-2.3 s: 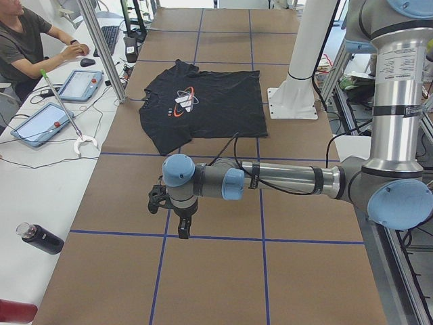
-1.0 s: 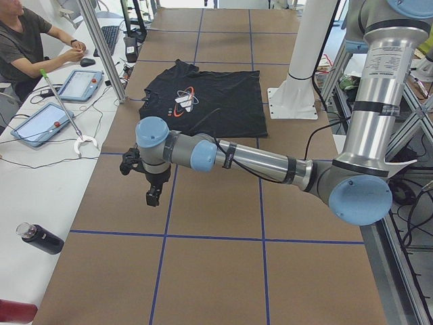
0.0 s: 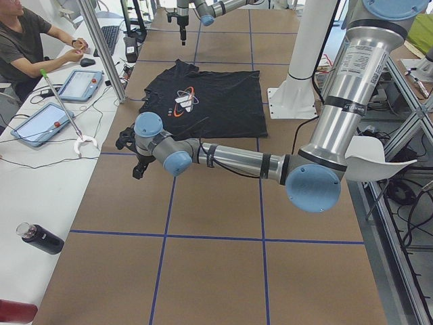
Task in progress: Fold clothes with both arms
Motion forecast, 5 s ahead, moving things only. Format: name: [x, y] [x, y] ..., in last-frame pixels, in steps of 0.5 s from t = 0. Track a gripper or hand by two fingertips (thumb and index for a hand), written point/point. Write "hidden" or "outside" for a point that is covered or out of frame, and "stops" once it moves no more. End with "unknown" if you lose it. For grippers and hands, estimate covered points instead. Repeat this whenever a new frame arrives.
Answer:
hand on the right: [81, 46]/[87, 48] [81, 46]/[86, 49] [81, 47]/[86, 49] [81, 47]/[86, 50] [82, 47]/[88, 50] [69, 38]/[72, 40] [37, 16]/[34, 13] [28, 10]/[22, 5] stops
robot's left gripper: [141, 176]/[153, 159] [142, 168]/[151, 150] [142, 166]/[150, 148] stops
robot's right gripper: [187, 43]/[186, 37] [182, 53]/[179, 47] [181, 60]/[178, 53] [181, 62]/[178, 56] [180, 61]/[179, 60] [178, 61]/[178, 61] [179, 61]/[179, 61] [179, 71]/[179, 71] [170, 84]/[170, 84] [167, 84]/[167, 84] [167, 85]/[167, 81]

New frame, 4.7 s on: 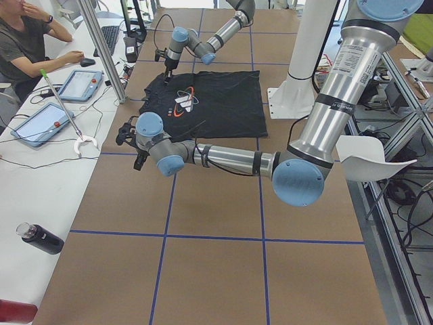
hand on the right: [28, 10]/[22, 5] [28, 10]/[22, 5] [28, 10]/[23, 5] [29, 11]/[24, 7] [39, 20]/[36, 18] [67, 41]/[71, 43] [80, 49]/[86, 53] stops
robot's left gripper: [141, 165]/[150, 147] [139, 161]/[148, 144] [146, 151]/[153, 136] [156, 151]/[161, 137] [160, 154]/[164, 143] [160, 154]/[164, 145] [161, 153]/[163, 146] [161, 152]/[163, 147] [162, 150]/[162, 149] [161, 142]/[161, 142] [170, 122]/[170, 122]
robot's right gripper: [167, 84]/[167, 84] [168, 83]/[169, 78] [175, 77]/[175, 72] [176, 76]/[177, 71] [176, 73]/[177, 69] [181, 68]/[182, 64] [182, 66]/[183, 62] stops

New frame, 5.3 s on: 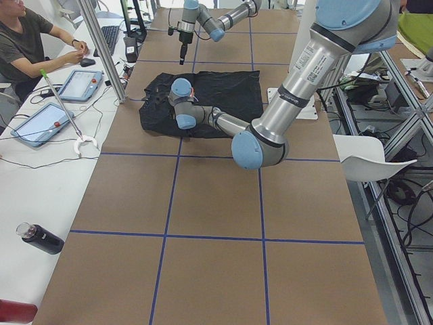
robot's left gripper: [172, 113]/[172, 113] [163, 102]/[163, 102] [163, 99]/[163, 99] [164, 101]/[163, 95] [174, 109]/[172, 93] [194, 115]/[191, 98] [204, 115]/[202, 97] stops
robot's right gripper: [183, 64]/[184, 60] [183, 63]/[184, 59] [183, 62]/[184, 58] [183, 62]/[184, 59] [187, 61]/[189, 58] [204, 59]/[207, 56] [230, 65]/[233, 61] [250, 68]/[252, 63] [259, 70]/[260, 66] stops

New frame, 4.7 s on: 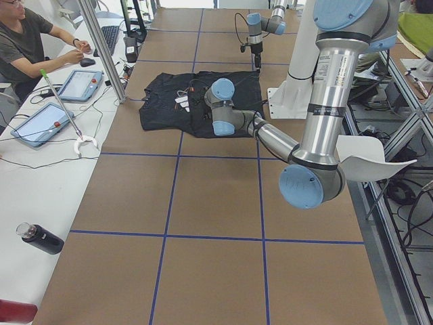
robot's left gripper: [204, 116]/[202, 99] [204, 117]/[202, 99] [204, 118]/[202, 101] [204, 119]/[202, 101] [204, 120]/[202, 102] [204, 120]/[202, 102] [204, 120]/[202, 102] [209, 122]/[207, 105] [233, 131]/[229, 113] [255, 132]/[250, 116] [264, 134]/[259, 119]

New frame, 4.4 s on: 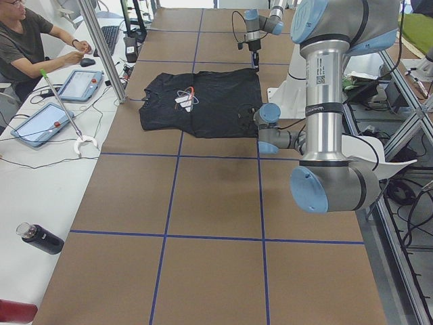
robot's left gripper: [253, 132]/[248, 116] [264, 134]/[258, 119] [266, 135]/[261, 121] [267, 134]/[262, 121] [267, 135]/[262, 122] stops

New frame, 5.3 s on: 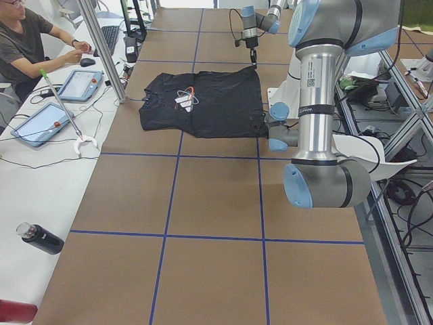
black printed t-shirt: [204, 103] [204, 103] [204, 103] [204, 103] [204, 102] [209, 102] [216, 102] [223, 102] [216, 103] [209, 104] [204, 104]
robot's left gripper: [266, 135]/[263, 126] [266, 135]/[263, 127] [266, 135]/[263, 128] [265, 132]/[265, 132] [265, 126]/[265, 126] [272, 120]/[272, 120] [290, 112]/[289, 112] [287, 111]/[287, 111] [260, 103]/[260, 102] [232, 104]/[232, 104] [208, 115]/[208, 114]
robot's right gripper: [257, 68]/[257, 68] [257, 68]/[257, 68] [257, 68]/[257, 67] [257, 68]/[257, 67] [257, 67]/[257, 67] [259, 62]/[259, 62] [270, 54]/[270, 54] [270, 48]/[270, 48] [244, 49]/[244, 49] [223, 48]/[223, 48] [198, 54]/[198, 54]

